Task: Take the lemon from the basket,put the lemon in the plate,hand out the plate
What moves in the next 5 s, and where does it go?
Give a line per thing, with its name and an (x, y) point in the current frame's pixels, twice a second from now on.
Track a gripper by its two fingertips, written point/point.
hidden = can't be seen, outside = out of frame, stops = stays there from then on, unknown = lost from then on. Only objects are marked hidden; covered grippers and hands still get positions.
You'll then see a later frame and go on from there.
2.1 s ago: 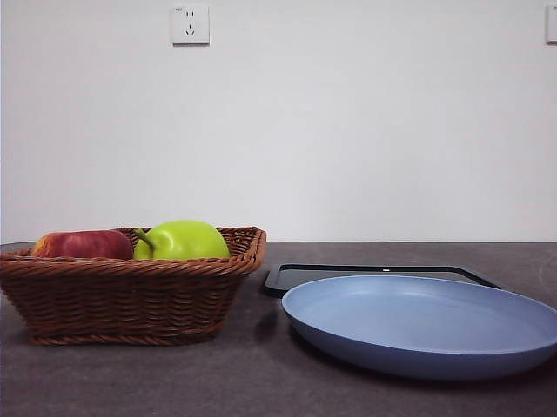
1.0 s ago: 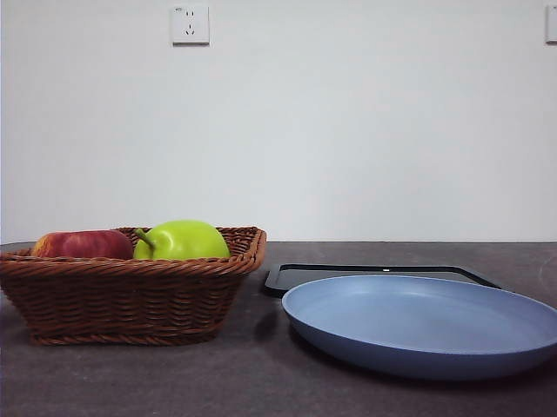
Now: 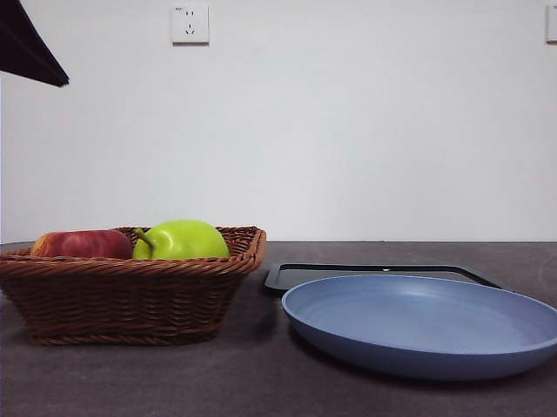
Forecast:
blue plate: (423, 326) (423, 326) (422, 320) (418, 304) (432, 217) (433, 213) (432, 211) (434, 202) (435, 202) (435, 212) (418, 240)
yellow lemon: hidden hidden hidden hidden hidden hidden (190, 89) (321, 71) (387, 160) (408, 175) (406, 214)
left gripper: (64, 85)/(68, 81) (81, 102)/(115, 60) (87, 103)/(122, 60) (83, 107)/(120, 66) (130, 158)/(179, 137) (144, 249)/(194, 245) (160, 117)/(216, 114) (294, 82)/(364, 64) (357, 166)/(435, 162) (366, 172)/(455, 157) outside
right gripper: outside outside (503, 301)/(518, 313) (518, 294)/(527, 303) (543, 210)/(553, 219) (546, 205)/(555, 214) (544, 204)/(553, 212) (537, 199)/(546, 208) (537, 200)/(547, 209) (536, 209)/(546, 217) (513, 237)/(521, 244)

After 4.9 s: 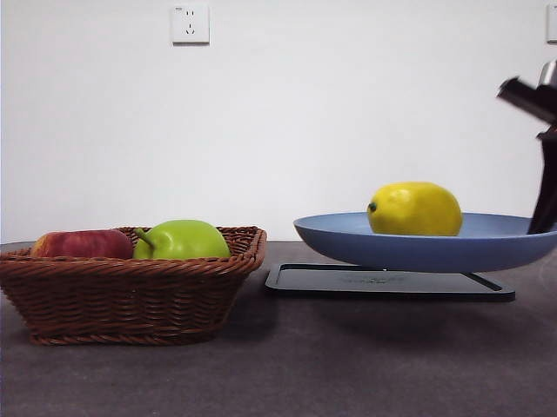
blue plate: (428, 242) (380, 237) (391, 267) stops
yellow lemon: (414, 213) (373, 221) (384, 252) stops
left gripper: outside outside outside outside outside (60, 60)/(64, 55) (53, 74)/(57, 68) (43, 56)/(47, 51) outside outside outside
right gripper: (530, 237)/(538, 244) (449, 239)/(458, 243) (463, 263)/(471, 272) (466, 184)/(492, 195) (437, 58)/(445, 63) (466, 25)/(469, 29) (508, 56)/(512, 63) stops

